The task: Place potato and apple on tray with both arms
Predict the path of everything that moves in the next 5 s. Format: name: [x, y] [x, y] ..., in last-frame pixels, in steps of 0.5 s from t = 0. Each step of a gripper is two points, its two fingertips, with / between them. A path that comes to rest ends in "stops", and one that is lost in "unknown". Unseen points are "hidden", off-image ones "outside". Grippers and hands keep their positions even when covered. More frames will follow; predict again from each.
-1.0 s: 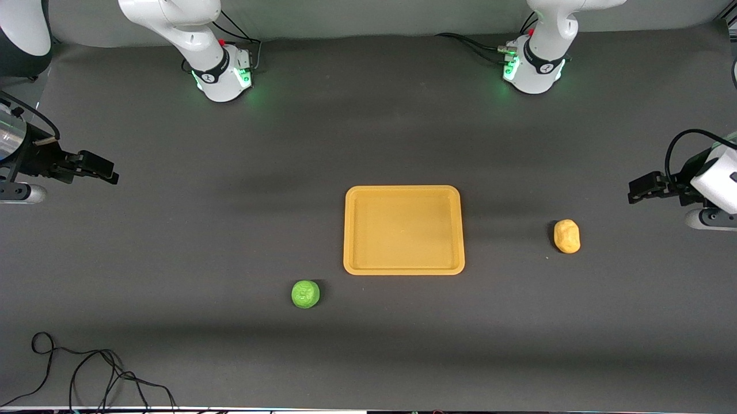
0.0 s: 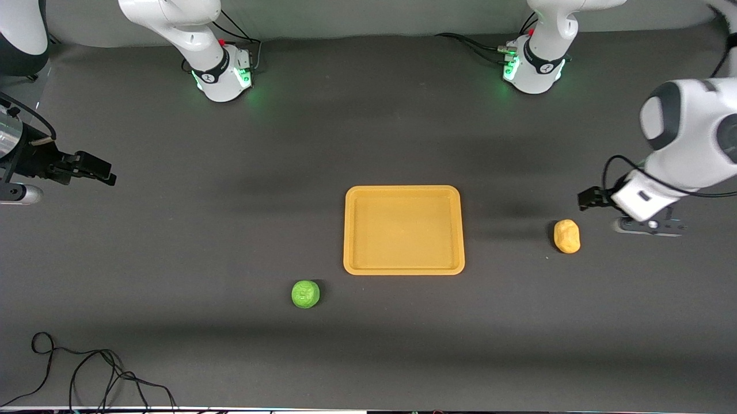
green apple: [305, 294] [305, 294] [305, 294] [305, 294] [305, 294] [304, 295] [295, 290] [284, 260] [333, 232] [382, 203] [394, 205]
yellow potato: [567, 236] [567, 236] [567, 239] [567, 250] [521, 247] [465, 239] [451, 234] [446, 230] stops
robot's left gripper: [583, 207]/[621, 209] [559, 215]/[593, 222] [563, 223]/[592, 228] [566, 237]/[581, 239] [528, 240]/[541, 240] [451, 222]/[464, 220] [444, 219]/[456, 217] [442, 228]/[471, 222] [548, 228]/[587, 226] [621, 193]/[669, 197] [635, 196]/[685, 202]
robot's right gripper: [72, 181]/[113, 182] [146, 208]/[187, 207] [255, 249]/[295, 247] [277, 278]/[312, 277] [286, 292]/[318, 291] [292, 294]/[317, 293] [283, 291]/[306, 290] [256, 252]/[283, 252] [298, 202]/[324, 203] [374, 186]/[399, 190] [389, 216]/[411, 219]

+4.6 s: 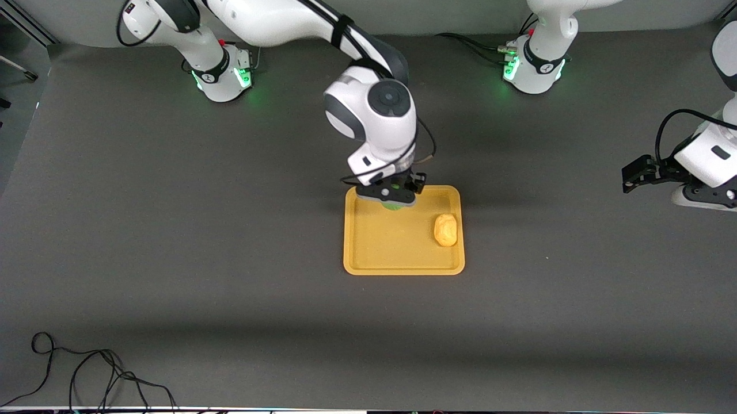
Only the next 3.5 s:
green apple: [393, 197] [395, 207] [397, 218] [398, 224] stops
robot's left gripper: [626, 189]/[675, 194] [637, 198]/[688, 203] [643, 196]/[695, 201] [640, 199]/[689, 203] [632, 199]/[681, 204] [631, 200]/[680, 204] [634, 203]/[684, 207] [628, 203]/[677, 208]
robot's right gripper: [382, 191]/[406, 195] [389, 218]/[410, 222] [387, 220]/[414, 224] [380, 208]/[414, 215] [276, 187]/[319, 193] [137, 193]/[179, 194] [74, 193]/[115, 194] [76, 184]/[118, 184]

